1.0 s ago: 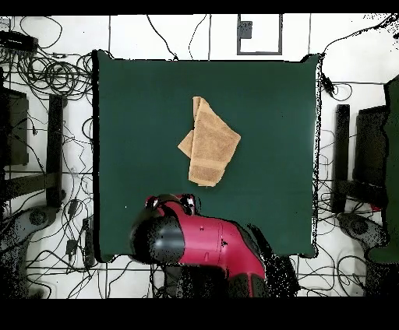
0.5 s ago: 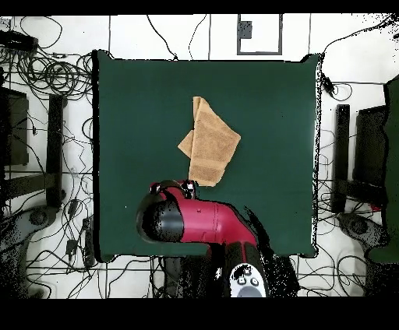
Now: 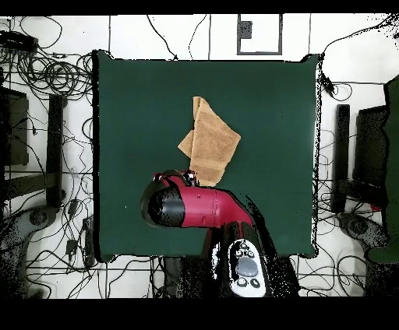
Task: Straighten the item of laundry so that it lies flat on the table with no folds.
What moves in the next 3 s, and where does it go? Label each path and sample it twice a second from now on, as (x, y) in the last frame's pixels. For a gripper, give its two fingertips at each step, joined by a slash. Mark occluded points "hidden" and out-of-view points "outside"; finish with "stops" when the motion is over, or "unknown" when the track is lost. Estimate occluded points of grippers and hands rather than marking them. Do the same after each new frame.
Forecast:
robot gripper: (175, 195)/(190, 192) (175, 188)/(190, 184) (178, 180)/(192, 176) (181, 178)/(195, 175) (186, 181)/(199, 177) (188, 181)/(198, 178) (196, 179)/(200, 177)

